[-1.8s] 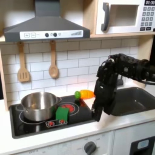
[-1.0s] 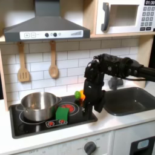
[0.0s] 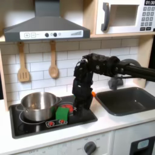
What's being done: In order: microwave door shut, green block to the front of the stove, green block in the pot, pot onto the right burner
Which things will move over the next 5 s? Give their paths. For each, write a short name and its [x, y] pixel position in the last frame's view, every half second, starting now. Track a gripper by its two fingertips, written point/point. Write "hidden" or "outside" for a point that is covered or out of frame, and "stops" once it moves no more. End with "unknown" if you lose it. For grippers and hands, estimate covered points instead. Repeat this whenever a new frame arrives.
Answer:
gripper: [78, 116]/[85, 109] [79, 115]/[84, 107] [79, 113]/[82, 106] [77, 111]/[80, 104] [71, 110]/[74, 103] [66, 108]/[69, 101] [62, 108]/[65, 102] [60, 111]/[64, 105] [61, 113]/[64, 106] [61, 115]/[64, 109] [61, 115]/[63, 109]

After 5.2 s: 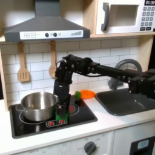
green block: [62, 114] [63, 113] [63, 112] [62, 111] [60, 110] [57, 111] [58, 109] [61, 104] [61, 100] [62, 93] [57, 89]
steel pot: [39, 107] [39, 107] [39, 107] [39, 107] [37, 107] [35, 106] stops
gripper: [61, 115]/[64, 109] [62, 116]/[65, 109] [64, 120]/[67, 114] [64, 120]/[67, 114] [61, 119]/[63, 115] [60, 118]/[61, 115] [62, 114]/[64, 111] [65, 111]/[67, 107] [65, 106]/[67, 102] [66, 99]/[68, 95] [59, 96]/[61, 92]

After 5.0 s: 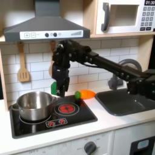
green block: [57, 89] [51, 89] [44, 90] [41, 95] [40, 104] [39, 110] stops
gripper: [59, 96]/[61, 92] [52, 97]/[53, 93] [46, 96]/[48, 93] [38, 101]/[39, 97] [36, 103]/[38, 99] [35, 107]/[38, 100] [36, 107]/[39, 99] [36, 106]/[39, 99] [33, 105]/[36, 98] [32, 107]/[34, 100] [37, 114]/[40, 107]

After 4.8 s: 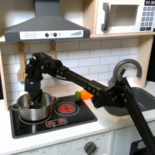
green block: [39, 110] [42, 110] [44, 111] [47, 111] [53, 110] [59, 110] [63, 110] [65, 110] [66, 110] stops
steel pot: [35, 106] [37, 107] [39, 107] [41, 108] [47, 107] [53, 107] [58, 107] [60, 108] [61, 108] stops
gripper: [34, 112]/[36, 105] [40, 112]/[43, 105] [44, 112]/[47, 105] [49, 113]/[52, 106] [55, 113]/[58, 106] [61, 112]/[65, 105] [65, 113]/[69, 107] [66, 114]/[70, 107] [67, 113]/[71, 106] [65, 109]/[68, 102] [64, 108]/[68, 102]

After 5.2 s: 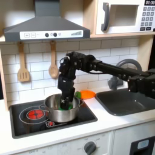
gripper: [64, 108]/[68, 102] [65, 105]/[68, 98] [64, 103]/[68, 96] [68, 101]/[73, 94] [74, 101]/[80, 94] [82, 107]/[89, 99] [89, 112]/[98, 105] [92, 114]/[100, 106] stops

